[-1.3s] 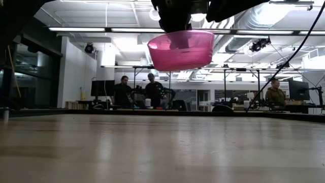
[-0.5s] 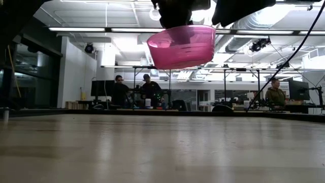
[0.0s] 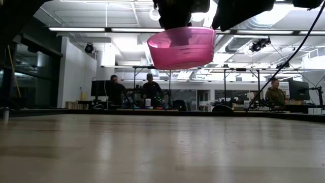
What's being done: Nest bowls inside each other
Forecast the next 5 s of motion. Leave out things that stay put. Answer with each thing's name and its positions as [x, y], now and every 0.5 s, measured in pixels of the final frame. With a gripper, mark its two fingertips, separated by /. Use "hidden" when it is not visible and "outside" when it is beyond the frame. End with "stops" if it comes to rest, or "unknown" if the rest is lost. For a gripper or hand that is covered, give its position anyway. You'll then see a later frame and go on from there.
translucent pink plastic bowl: [182, 48] [182, 50] [182, 52] [182, 54] [182, 59] [179, 65] [178, 67] [178, 67] [185, 66] [182, 67] [190, 65]
robot's left gripper: [187, 52]/[187, 52] [185, 51]/[185, 51] [185, 52]/[185, 52] [183, 58]/[183, 58] [181, 61]/[181, 61] [176, 64]/[176, 64] [175, 64]/[175, 64] [176, 64]/[176, 64] [180, 63]/[180, 63] [177, 64]/[177, 64] [180, 65]/[180, 65]
robot's right gripper: [216, 33]/[211, 32] [216, 25]/[211, 24] [217, 27]/[211, 26] [217, 28]/[211, 26] [209, 29]/[204, 28] [205, 30]/[200, 29] [205, 30]/[200, 30] [208, 26]/[203, 26] outside [201, 23]/[195, 23] [198, 33]/[194, 32]

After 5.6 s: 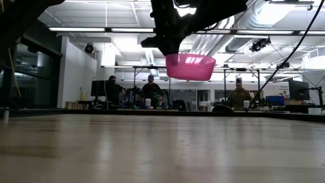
translucent pink plastic bowl: [190, 67] [179, 67] [175, 67] [173, 67] [173, 67] [167, 67] [171, 66] [175, 65] [178, 64] [181, 62] [183, 60]
robot's left gripper: [174, 67]/[174, 66] [161, 67]/[161, 67] [160, 66]/[160, 66] [157, 66]/[157, 66] [157, 66]/[157, 66] [153, 66]/[153, 66] [157, 65]/[157, 65] [159, 64]/[159, 64] [164, 62]/[164, 62] [168, 61]/[168, 61] [171, 58]/[171, 58]
robot's right gripper: [192, 30]/[189, 30] [200, 49]/[198, 48] [198, 51]/[196, 50] [196, 55]/[194, 53] [194, 53]/[192, 51] [184, 55]/[182, 53] [182, 49]/[181, 47] [186, 48]/[185, 46] [193, 48]/[192, 46] [202, 51]/[200, 49] [206, 51]/[203, 48]

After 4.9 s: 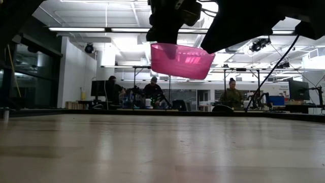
translucent pink plastic bowl: [182, 61] [186, 55] [193, 57] [194, 57] [200, 62] [235, 54] [294, 10] hidden hidden hidden hidden
robot's left gripper: [170, 58]/[170, 58] [177, 56]/[177, 56] [191, 45]/[191, 45] [193, 46]/[194, 44] [202, 33]/[201, 27] [191, 42]/[189, 41] [176, 43]/[172, 43] [174, 43]/[171, 41] [173, 43]/[170, 41] [172, 43]/[169, 41] [170, 44]/[167, 40]
robot's right gripper: [205, 51]/[203, 48] [209, 52]/[206, 49] [206, 59]/[205, 59] [205, 60]/[205, 60] [209, 63]/[209, 63] [247, 59]/[247, 59] outside outside outside stops

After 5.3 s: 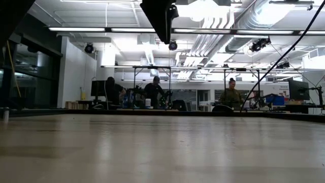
robot's left gripper: [167, 44]/[163, 42] [146, 34]/[141, 30] [94, 55]/[88, 52] [87, 49]/[82, 46] [92, 47]/[88, 44] [93, 48]/[90, 44] [94, 46]/[91, 42] [96, 43]/[94, 38] [96, 44]/[93, 39] [94, 40]/[90, 35] [83, 56]/[77, 52]
robot's right gripper: outside outside outside outside outside/[270, 8] [307, 6]/[285, 23] outside/[303, 29] outside outside stops

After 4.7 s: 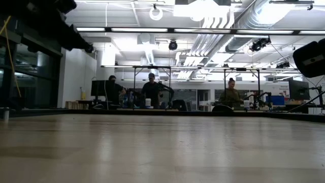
robot's left gripper: [91, 47]/[86, 43] [82, 50]/[76, 46] [81, 52]/[75, 47] [79, 55]/[72, 52] [52, 39]/[36, 43] [37, 28]/[21, 35] [38, 27]/[21, 35] [38, 27]/[21, 35] [38, 27]/[21, 34] [45, 28]/[30, 35] [57, 43]/[43, 48]

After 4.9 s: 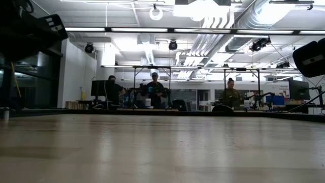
robot's left gripper: [52, 39]/[37, 44] [72, 53]/[63, 61] [69, 52]/[61, 61] [69, 52]/[61, 62] [71, 53]/[63, 61] [66, 51]/[53, 55] [64, 52]/[50, 50] stops

